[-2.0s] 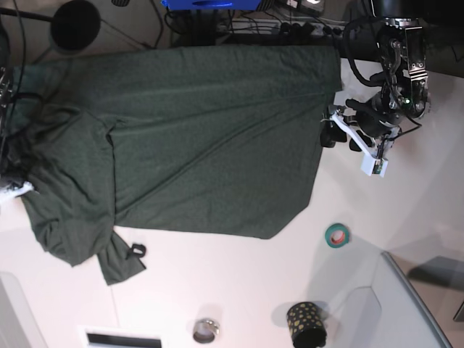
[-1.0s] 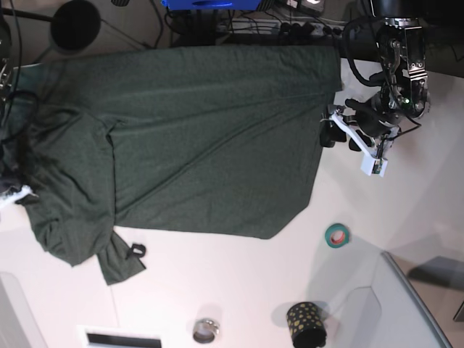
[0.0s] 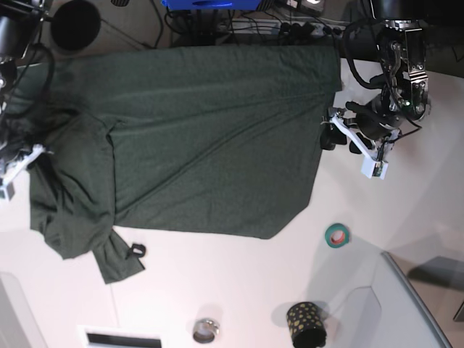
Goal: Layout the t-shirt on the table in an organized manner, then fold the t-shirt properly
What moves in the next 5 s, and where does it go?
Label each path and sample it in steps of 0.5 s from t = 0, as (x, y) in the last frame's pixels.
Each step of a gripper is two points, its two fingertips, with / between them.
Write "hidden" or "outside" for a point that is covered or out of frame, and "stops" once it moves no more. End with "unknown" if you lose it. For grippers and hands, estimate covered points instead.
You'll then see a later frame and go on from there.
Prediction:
robot's right gripper: (36, 170)/(35, 170) (37, 228)/(5, 225) (28, 232)/(7, 214) (40, 216)/(24, 205) (39, 209)/(34, 205) (27, 239)/(26, 239) (36, 253)/(35, 253) (55, 190)/(48, 189) (93, 238)/(73, 238) (73, 230)/(69, 229) (75, 247)/(74, 247)

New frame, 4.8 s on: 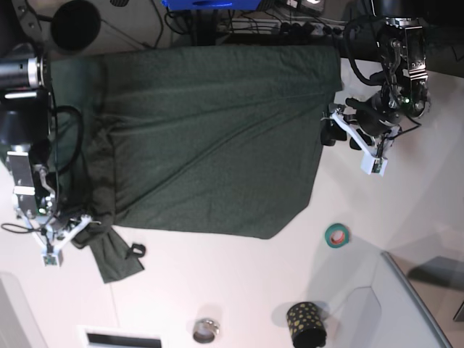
robot's left gripper: (348, 143)/(324, 140) (349, 141)/(324, 137) (349, 145)/(324, 142) (348, 146)/(324, 142) (349, 148)/(324, 144) (348, 149)/(324, 146) (412, 136)/(389, 133) (424, 117)/(402, 116) (427, 109)/(405, 107) (427, 110)/(404, 108) (427, 114)/(405, 112)
robot's right gripper: (75, 237)/(74, 237) (76, 246)/(75, 246) (127, 163)/(126, 164) (170, 170)/(169, 171) (224, 175)/(224, 176) (212, 190)/(190, 204) (212, 138)/(188, 146) (231, 118)/(207, 125) (231, 121)/(208, 127) (238, 126)/(237, 126) (285, 110)/(284, 111)

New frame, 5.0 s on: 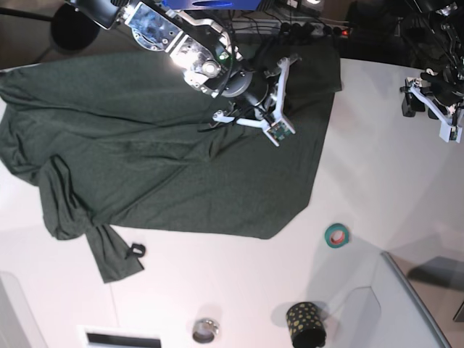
robot's left gripper: (427, 114)/(405, 112) (426, 114)/(404, 112) (414, 116)/(392, 115) (397, 116)/(375, 113) (399, 119)/(376, 115) stops
robot's right gripper: (285, 110)/(284, 111) (286, 139)/(281, 144) (180, 235)/(152, 243) (91, 258)/(70, 261) (73, 257)/(52, 260) (46, 230)/(26, 227) (54, 239)/(33, 236) (60, 226)/(40, 220) (49, 248)/(48, 247) (65, 262)/(64, 262) (88, 191)/(87, 191)

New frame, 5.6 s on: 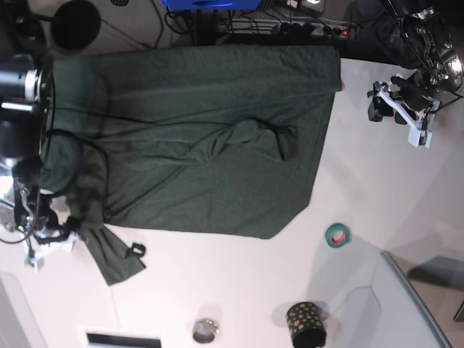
robot's right gripper: (77, 244)/(58, 235) (78, 232)/(63, 227) (72, 235)/(72, 235) (83, 237)/(83, 237) (134, 165)/(122, 164) (88, 236)/(73, 228) (88, 229)/(74, 220) (85, 232)/(85, 232) (121, 212)/(120, 212) (220, 135)/(219, 136) (261, 92)/(254, 99)

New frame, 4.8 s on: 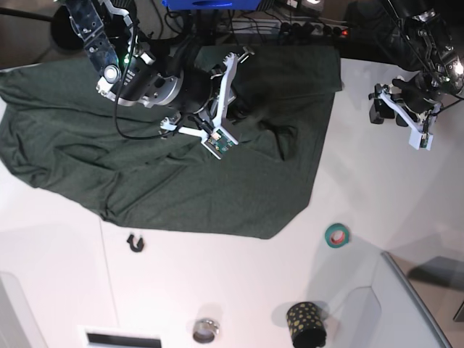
robot's left gripper: (395, 121)/(372, 119) (394, 122)/(372, 120) (343, 140)/(318, 130) (344, 136)/(319, 127) (345, 134)/(321, 125) (345, 131)/(321, 122) (361, 132)/(337, 124) (360, 129)/(336, 120) stops
robot's right gripper: (255, 111)/(254, 112) (162, 176)/(140, 183) (55, 207)/(43, 197) (53, 194)/(40, 184) (54, 192)/(51, 189) (45, 208)/(45, 208) (29, 232)/(29, 232) (37, 228)/(25, 215) (31, 238)/(19, 227) (42, 220)/(30, 209) (41, 208)/(40, 208)

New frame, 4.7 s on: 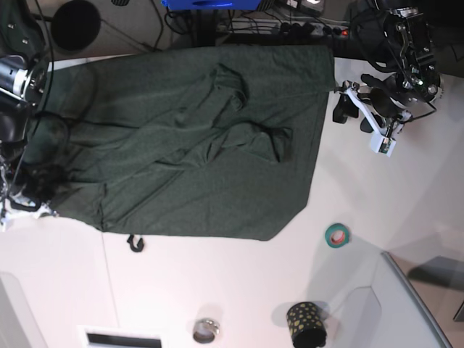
robot's left gripper: (359, 126)/(335, 118) (359, 127)/(335, 119) (360, 126)/(336, 118) (364, 127)/(340, 118) (358, 125)/(334, 116) (317, 123)/(293, 110) (320, 147)/(295, 135) (310, 206)/(287, 203) (314, 216)/(292, 214) (300, 213)/(278, 213) (291, 205)/(290, 205)
robot's right gripper: (47, 211)/(35, 200) (39, 220)/(39, 219) (36, 229)/(35, 229) (19, 236)/(17, 234) (47, 253)/(38, 248) (87, 233)/(86, 233) (86, 233)/(85, 233) (66, 214)/(66, 214) (64, 200)/(64, 200) (65, 197)/(64, 197) (65, 195)/(65, 194)

